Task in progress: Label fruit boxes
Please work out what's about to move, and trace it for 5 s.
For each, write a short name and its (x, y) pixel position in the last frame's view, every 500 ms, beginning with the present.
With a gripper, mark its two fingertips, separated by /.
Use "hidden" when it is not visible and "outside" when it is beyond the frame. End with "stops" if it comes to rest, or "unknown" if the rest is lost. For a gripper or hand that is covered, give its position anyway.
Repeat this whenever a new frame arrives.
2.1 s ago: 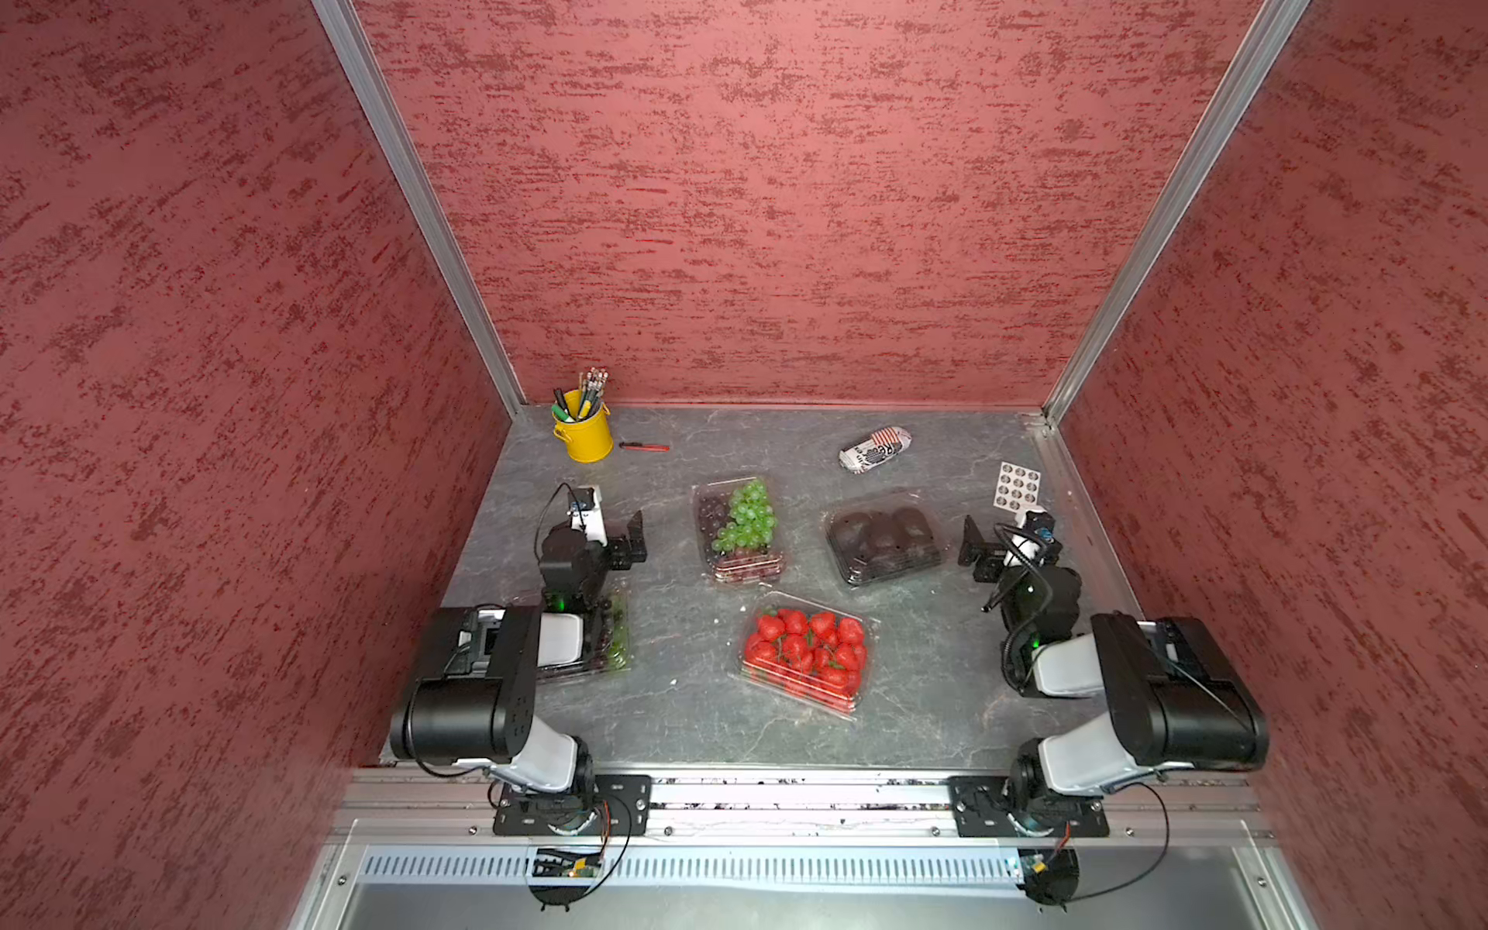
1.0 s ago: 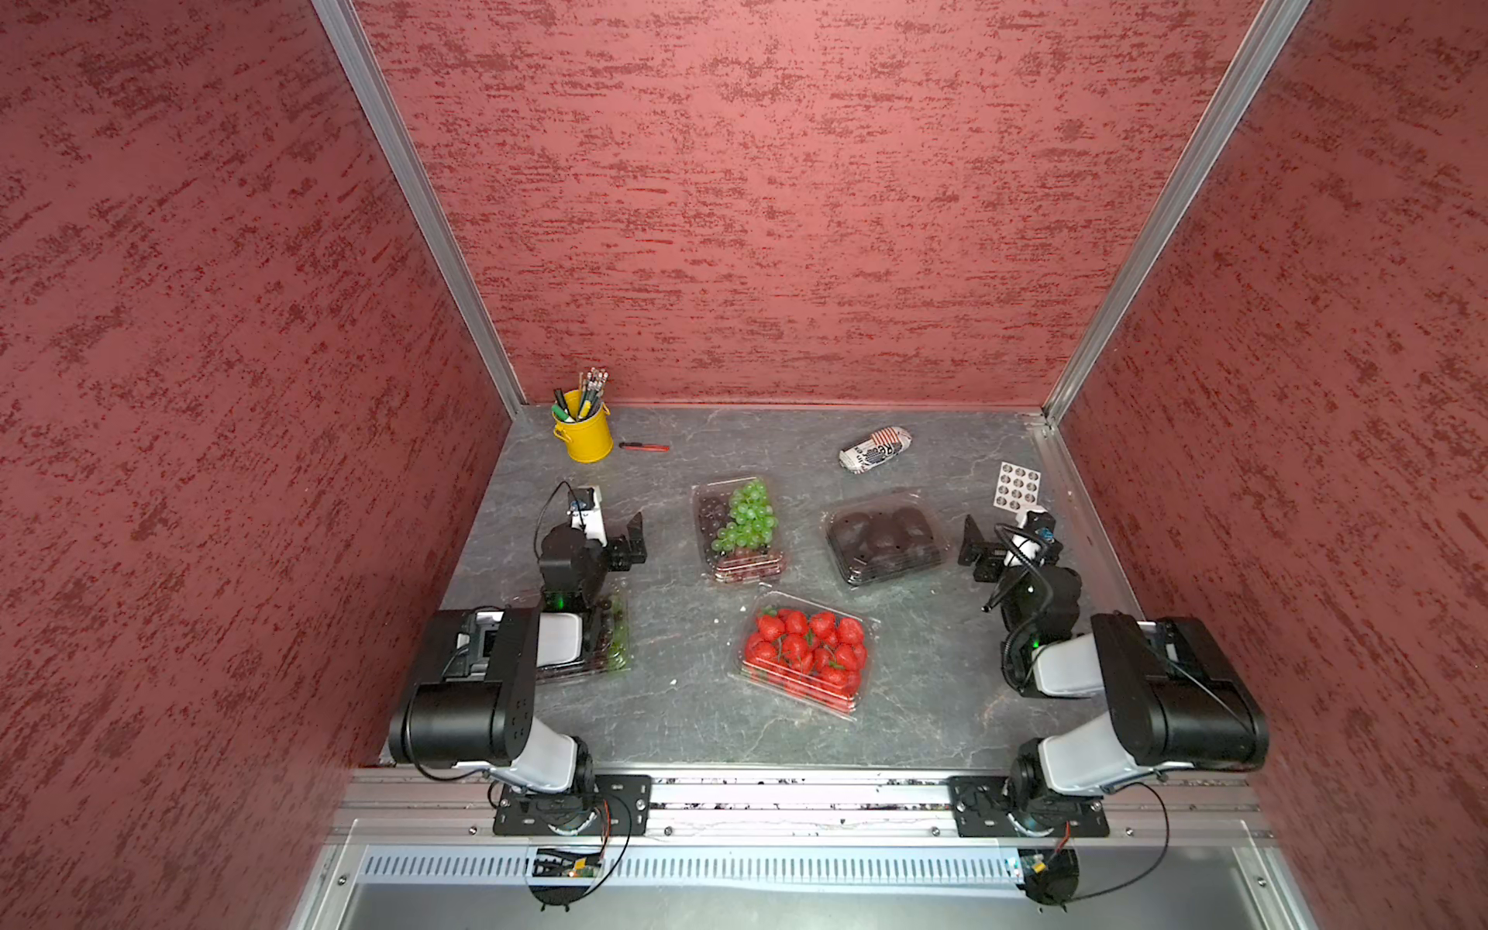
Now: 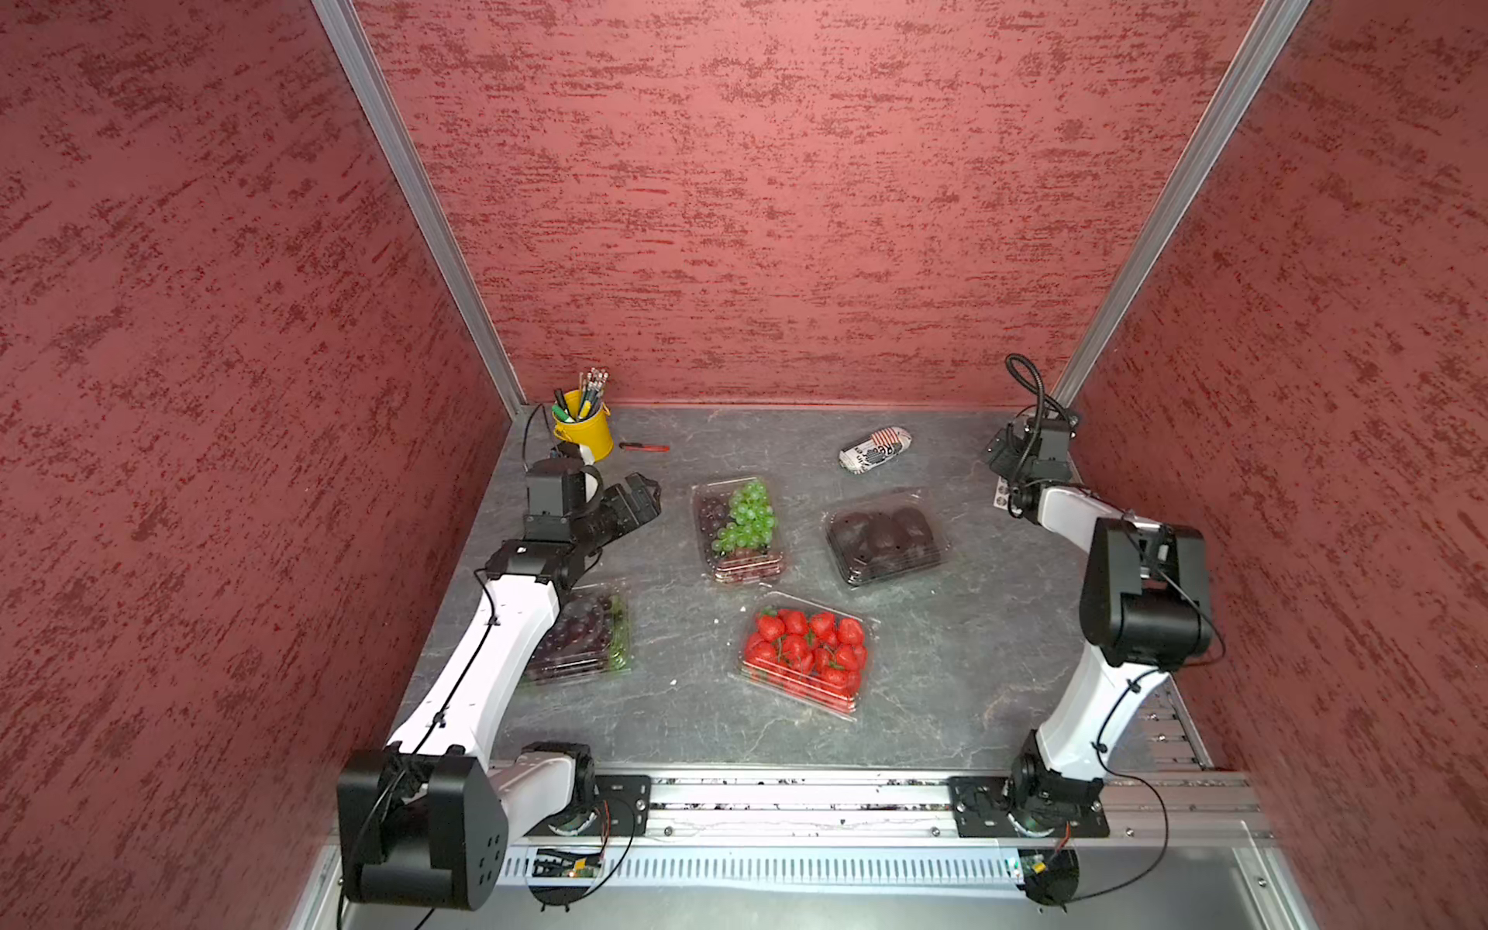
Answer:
round fruit sticker: (1002, 502) (1001, 501) (998, 504) (994, 509) (990, 507) (981, 499) (976, 495) stops
robot's right gripper: (1002, 442)/(1044, 471) (1004, 458)/(1046, 484) (995, 471)/(1036, 493) (991, 485)/(1036, 508) (986, 488)/(1029, 509) (985, 491)/(1014, 505) (979, 485)/(1020, 508) (981, 477)/(1020, 504) (981, 478)/(1017, 504) (983, 486)/(1005, 499) (984, 490)/(991, 495)

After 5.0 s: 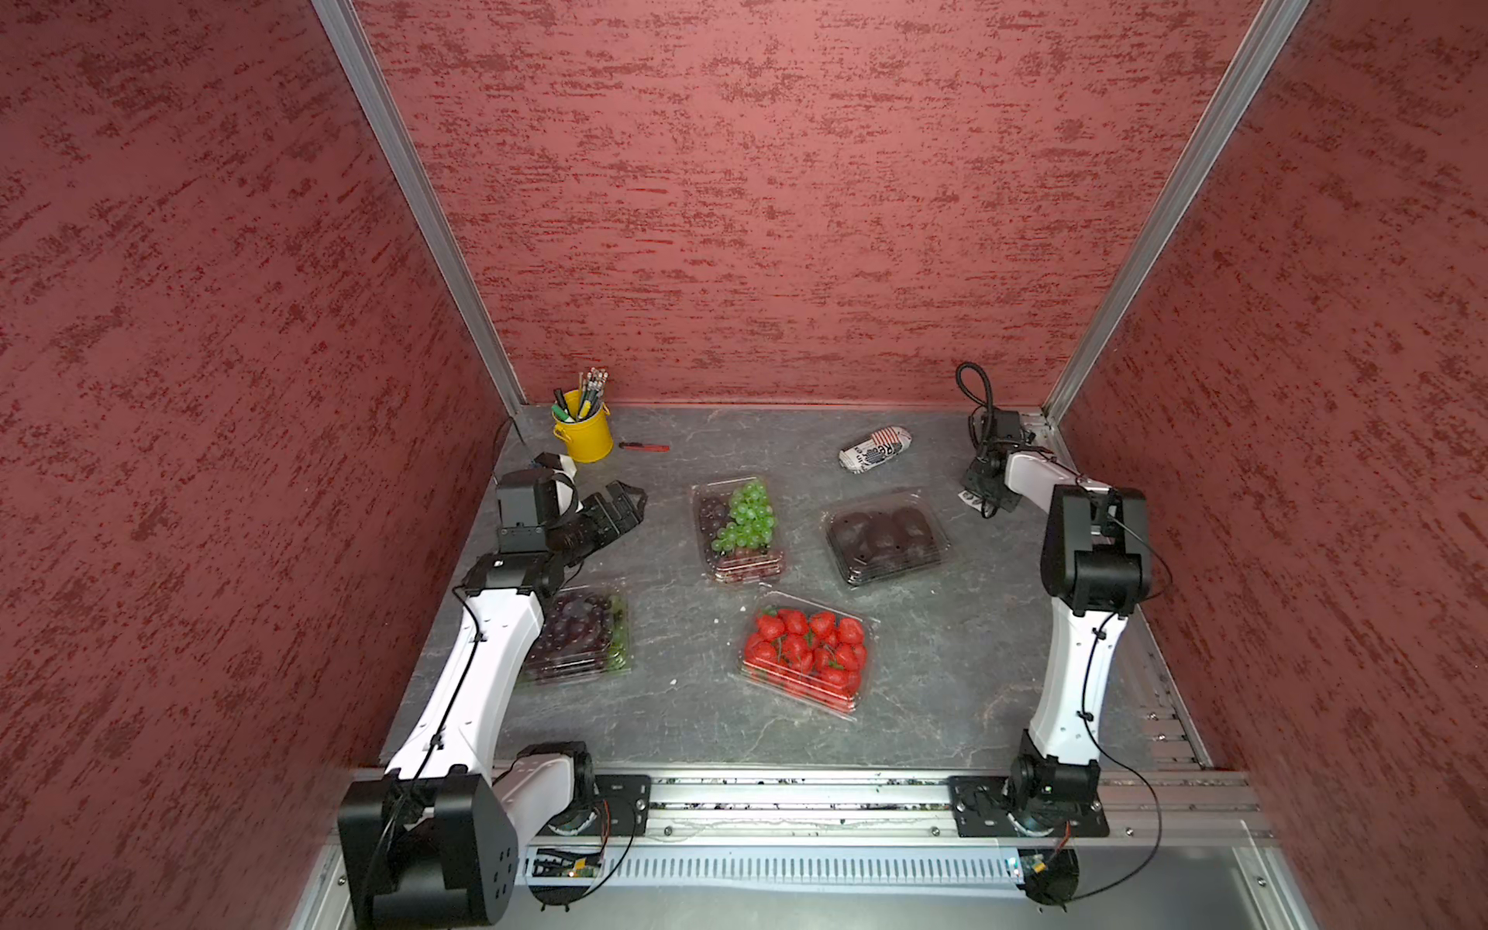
white sticker sheet: (990, 488) (971, 475) (911, 432) (842, 440) (827, 443) (810, 440) stops
round fruit sticker: (967, 493) (956, 479) (909, 400) (835, 405) (817, 408) (796, 405) (779, 398) stops
robot's left gripper: (602, 523)/(644, 495) (637, 510)/(676, 483) (737, 461)/(763, 438) (797, 436)/(811, 424) (811, 427)/(812, 425) (792, 413)/(792, 413) (780, 407)/(780, 407) (784, 412)/(784, 412) (785, 415)/(786, 414) (796, 404)/(797, 401) (803, 401)/(803, 401)
robot's right gripper: (984, 490)/(991, 495) (979, 468)/(988, 472) (909, 439)/(920, 440) (833, 450)/(842, 449) (813, 457)/(822, 456) (812, 433)/(841, 431) (825, 399)/(826, 401) (820, 403)/(818, 404) stops

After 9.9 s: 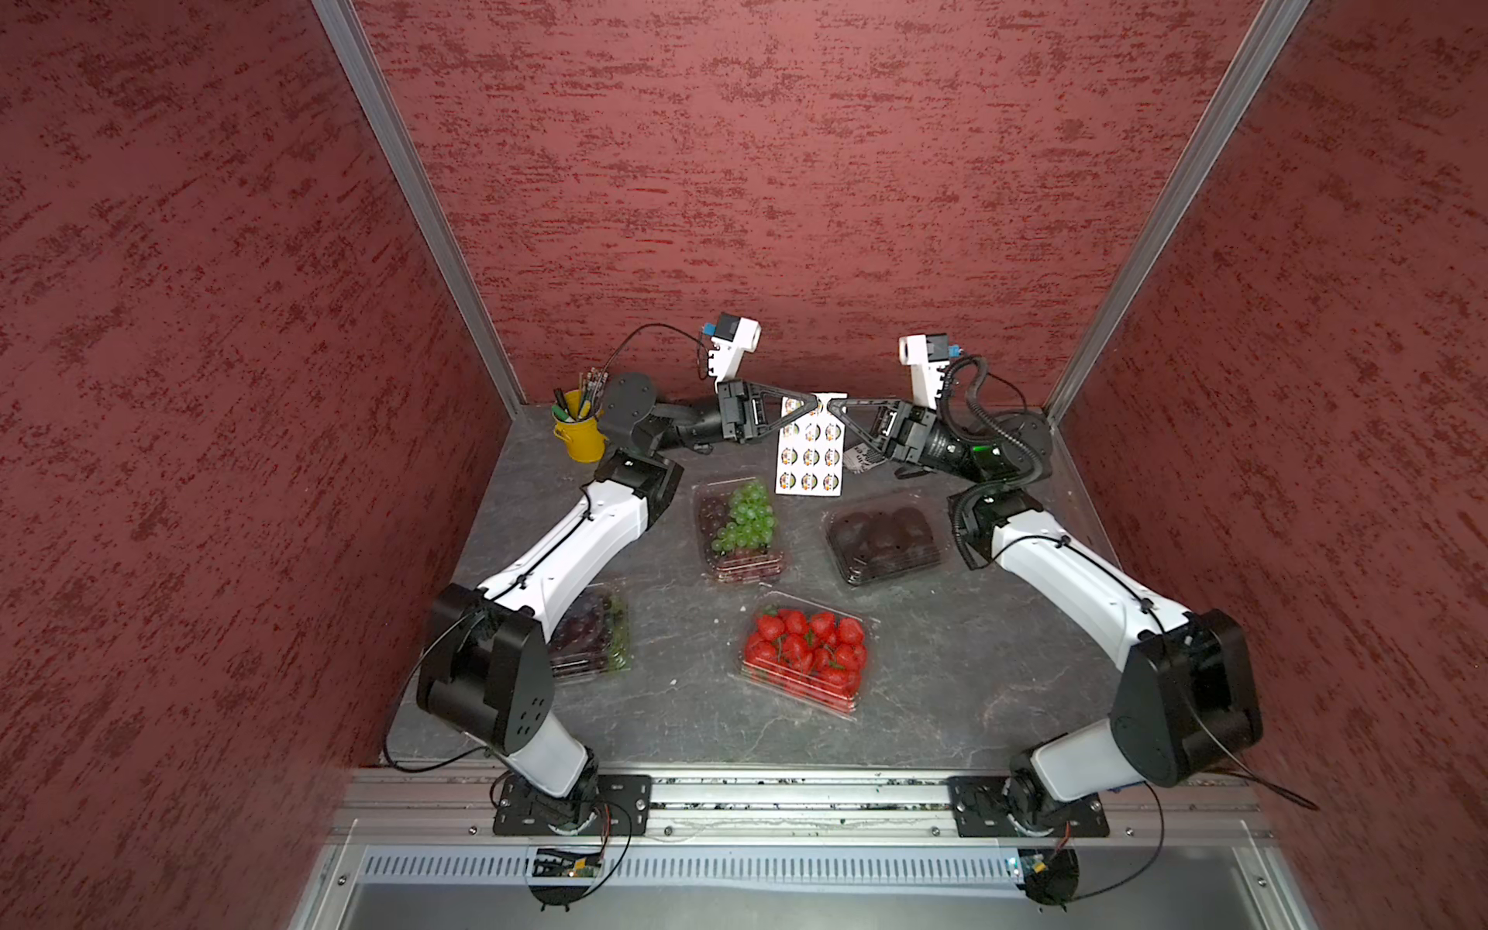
robot's left gripper: (816, 403)/(816, 403) (824, 407)/(824, 407) (824, 404)/(824, 404) (825, 404)/(825, 404) (827, 405)/(827, 405) (807, 402)/(806, 399) (779, 402)/(787, 397) (802, 422)/(815, 417) (794, 412)/(806, 407) (793, 407)/(804, 402) (789, 402)/(795, 399)

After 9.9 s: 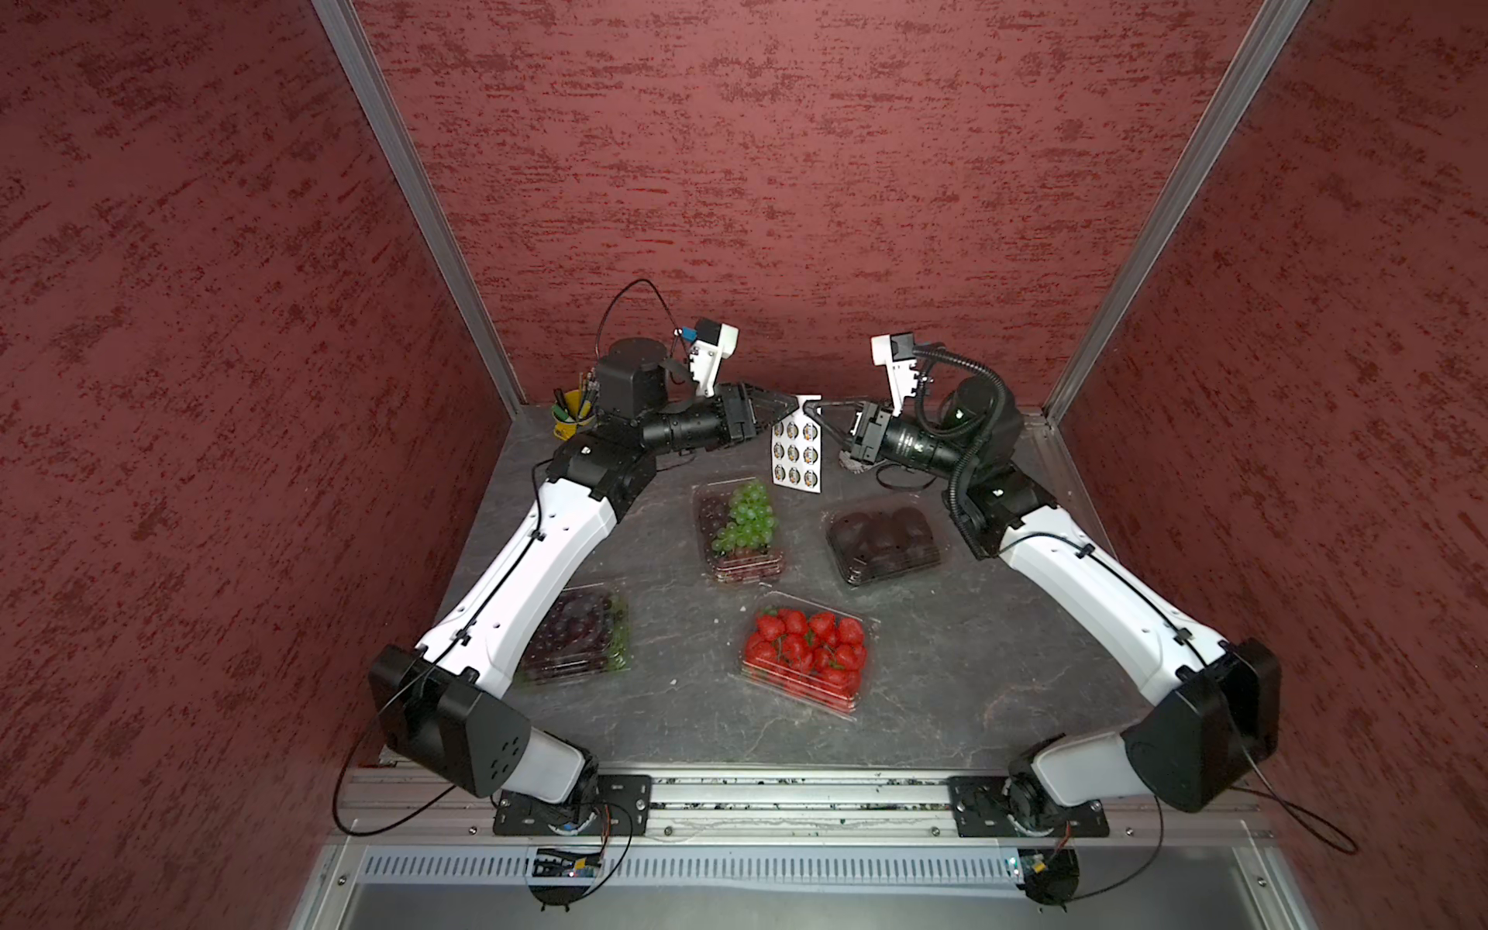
white sticker sheet: (795, 442) (799, 442) (796, 444) (797, 444) (822, 446) (835, 448) stops
robot's left gripper: (784, 408)/(796, 403) (793, 405)/(795, 404) (778, 400)/(778, 400) (754, 397)/(755, 397) (728, 453)/(729, 453) (738, 489)/(739, 489) (733, 503)/(733, 503) (737, 511)/(738, 511) (738, 513)/(746, 513) (749, 515)/(757, 513) (750, 505)/(758, 503)
robot's right gripper: (805, 406)/(805, 406) (805, 407)/(805, 407) (805, 407)/(805, 407) (807, 408)/(807, 408) (831, 410)/(831, 410) (847, 415)/(847, 415) stops

